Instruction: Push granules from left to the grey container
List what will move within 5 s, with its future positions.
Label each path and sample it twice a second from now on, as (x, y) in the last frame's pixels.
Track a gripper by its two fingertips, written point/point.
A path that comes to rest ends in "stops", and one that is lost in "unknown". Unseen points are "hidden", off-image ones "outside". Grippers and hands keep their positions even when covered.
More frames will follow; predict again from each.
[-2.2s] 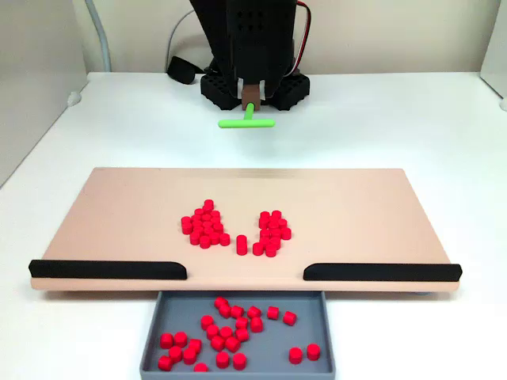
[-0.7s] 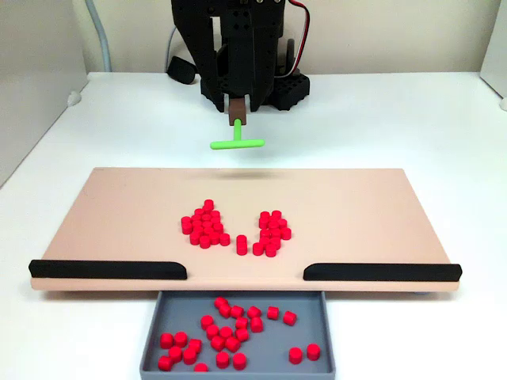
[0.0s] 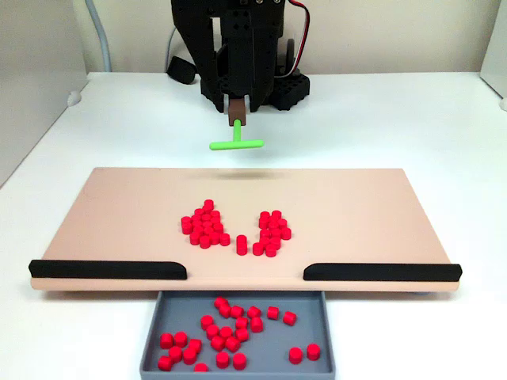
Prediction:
green T-shaped pusher with brown handle: (237, 127) (250, 128) (263, 129) (277, 129) (292, 127) (320, 154) (351, 188) (349, 207) (341, 216) (336, 219) (328, 221)
gripper: (227, 110)/(236, 109) (229, 111)/(238, 111) (240, 105)/(249, 105) (284, 107)/(291, 109) (307, 109)/(313, 112) (348, 130)/(353, 134) (385, 169)/(390, 174) (388, 189)/(392, 194) (379, 204)/(382, 210) (374, 207)/(377, 213) (363, 209)/(367, 215)

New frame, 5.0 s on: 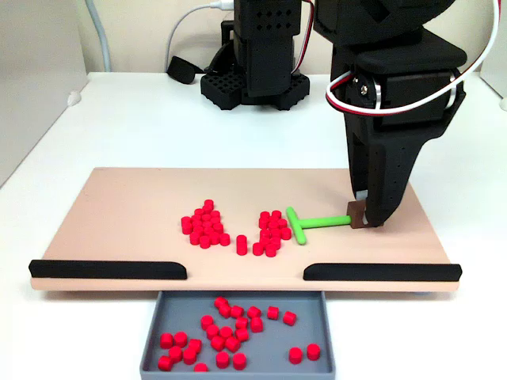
green T-shaped pusher with brown handle: (328, 221) (318, 224) (311, 226) (308, 228) (303, 231) (296, 234) (290, 237) (283, 240) (274, 244) (272, 230) (270, 179)
cluster of red cylindrical granules: (268, 234) (264, 235) (260, 235) (257, 235) (254, 236) (249, 238) (245, 240) (241, 243) (237, 247) (235, 253) (236, 254)
gripper: (363, 209)/(367, 215) (352, 210)/(356, 217) (344, 212)/(349, 217) (343, 212)/(348, 218) (337, 213)/(344, 219) (327, 214)/(333, 220) (318, 216)/(326, 222) (310, 217)/(319, 222) (290, 220)/(299, 224) (282, 219)/(293, 222) (280, 160)/(290, 161)

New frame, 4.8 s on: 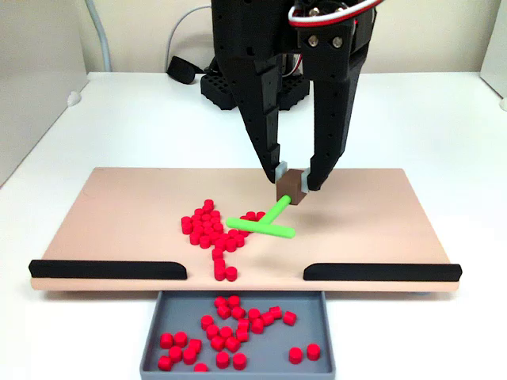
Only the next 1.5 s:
green T-shaped pusher with brown handle: (274, 207) (263, 137) (256, 123) (257, 124)
gripper: (285, 184)/(296, 186) (259, 120)/(271, 120) (246, 108)/(256, 108) (247, 108)/(256, 108)

